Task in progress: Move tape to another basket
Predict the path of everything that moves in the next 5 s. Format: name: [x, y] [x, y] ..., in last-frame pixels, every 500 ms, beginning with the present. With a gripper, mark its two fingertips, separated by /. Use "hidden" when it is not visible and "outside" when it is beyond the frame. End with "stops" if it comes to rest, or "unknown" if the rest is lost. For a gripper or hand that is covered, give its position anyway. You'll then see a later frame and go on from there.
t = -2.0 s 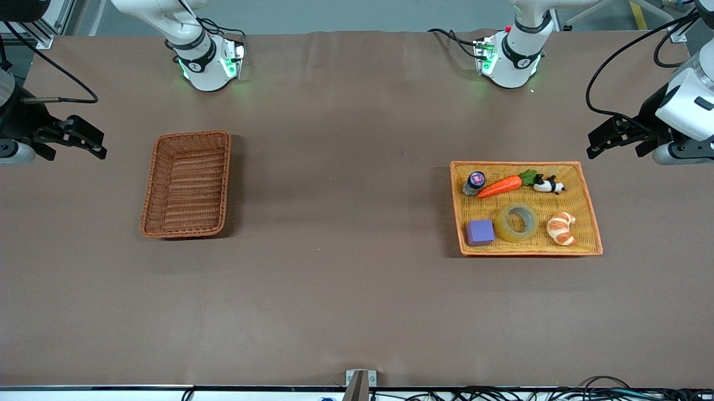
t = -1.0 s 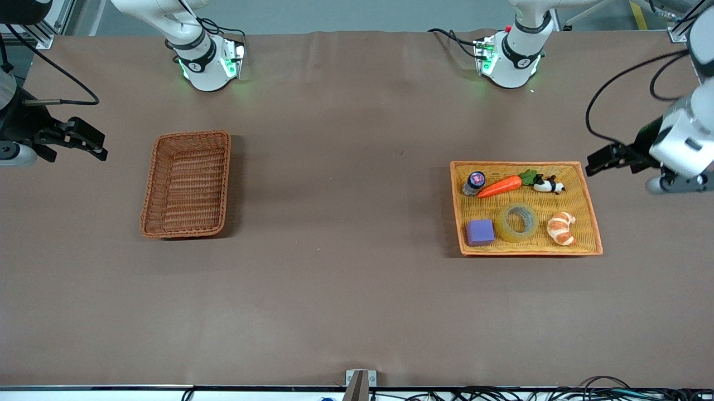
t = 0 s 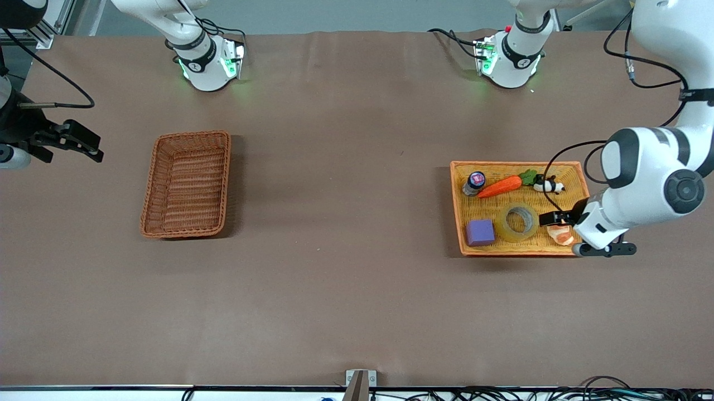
yellowish tape roll: [515, 223] [515, 223] [515, 223] [515, 226] [513, 226] [450, 209] [381, 202] [328, 200] [318, 201] stops
robot's left gripper: [541, 224]/[573, 223] [523, 229]/[552, 228] [516, 224]/[537, 224] [523, 225]/[530, 225] [538, 226]/[546, 226] [471, 211]/[478, 212] [378, 192]/[385, 192] [334, 200]/[341, 200] [322, 196]/[332, 198] [311, 205]/[340, 205] [364, 200]/[398, 197]
robot's right gripper: [53, 158]/[99, 158] [58, 159]/[104, 158] [59, 159]/[105, 158] [59, 159]/[105, 158] [59, 159]/[105, 158] [60, 159]/[106, 158] [69, 163]/[114, 162] [70, 166]/[114, 165] [77, 171]/[121, 169] [125, 179]/[165, 174] [218, 191]/[252, 186]

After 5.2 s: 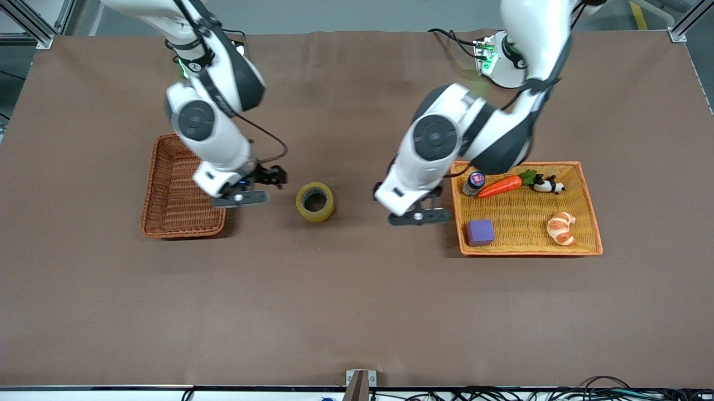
yellowish tape roll: [315, 202] [315, 202] [315, 202] [312, 202] [259, 195] [191, 186] [184, 182] [195, 179] stops
robot's left gripper: [384, 199]/[419, 197] [466, 189]/[507, 187] [515, 170]/[560, 173] [562, 167]/[605, 167] [566, 158]/[611, 158] [558, 153]/[603, 154] [556, 154]/[600, 155] [566, 156]/[611, 156] stops
robot's right gripper: [245, 189]/[277, 186] [285, 193]/[314, 192] [287, 198]/[314, 197] [297, 201]/[303, 201] [251, 200]/[258, 200] [159, 186]/[167, 186] [170, 182]/[177, 181] [169, 182]/[187, 179] [117, 201]/[154, 199] [60, 167]/[105, 167] [32, 139]/[81, 139]

